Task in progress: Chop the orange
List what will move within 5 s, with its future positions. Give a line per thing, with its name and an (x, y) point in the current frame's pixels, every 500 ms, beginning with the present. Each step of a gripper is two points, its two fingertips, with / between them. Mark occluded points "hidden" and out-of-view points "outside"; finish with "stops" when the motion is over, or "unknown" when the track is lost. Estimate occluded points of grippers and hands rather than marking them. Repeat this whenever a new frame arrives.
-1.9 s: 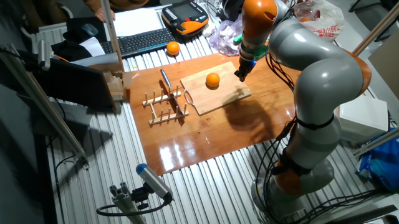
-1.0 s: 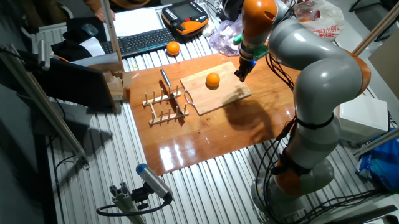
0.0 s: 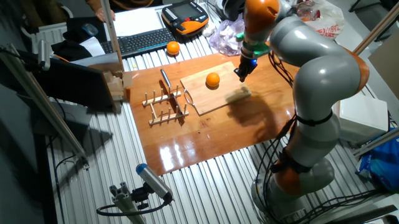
gripper: (240, 82)/(240, 82) (240, 81)/(240, 81) (236, 79)/(236, 79) (228, 85)/(228, 85) (218, 87)/(218, 87) (214, 88)/(214, 88) (214, 88)/(215, 88) (208, 89)/(208, 89) stops

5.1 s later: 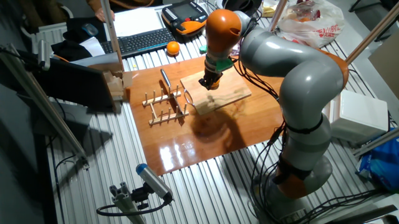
gripper: (207, 89)/(207, 89) (198, 90)/(199, 90) (198, 90)/(198, 90) (198, 90)/(198, 90) (198, 90)/(198, 90) (194, 87)/(194, 87) (182, 82)/(182, 82) (172, 89)/(173, 89) (170, 95)/(176, 93) stops

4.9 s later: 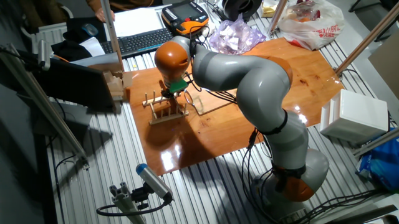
steel kitchen knife: (172, 92) (173, 93) (172, 91) (170, 88) (172, 84) (180, 82) (184, 79) stops
gripper: (171, 97)/(176, 95) (174, 97)/(174, 96) (173, 96)/(173, 95) (170, 90)/(170, 90) (173, 85)/(174, 85) (181, 82)/(181, 82) (186, 80)/(186, 80) stops

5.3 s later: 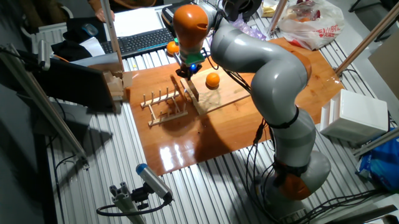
steel kitchen knife: (187, 78) (199, 74) (205, 72) (208, 72) (205, 71) (205, 71) (206, 70) (212, 64) (217, 64) (217, 67) (217, 69)
gripper: (187, 79)/(188, 79) (196, 73)/(197, 73) (203, 74)/(204, 74) (206, 75)/(206, 75) (204, 74)/(204, 74) (204, 74)/(204, 74) (204, 74)/(204, 74) (211, 67)/(211, 67) (218, 67)/(219, 67) (215, 70)/(216, 70) (214, 71)/(215, 71)

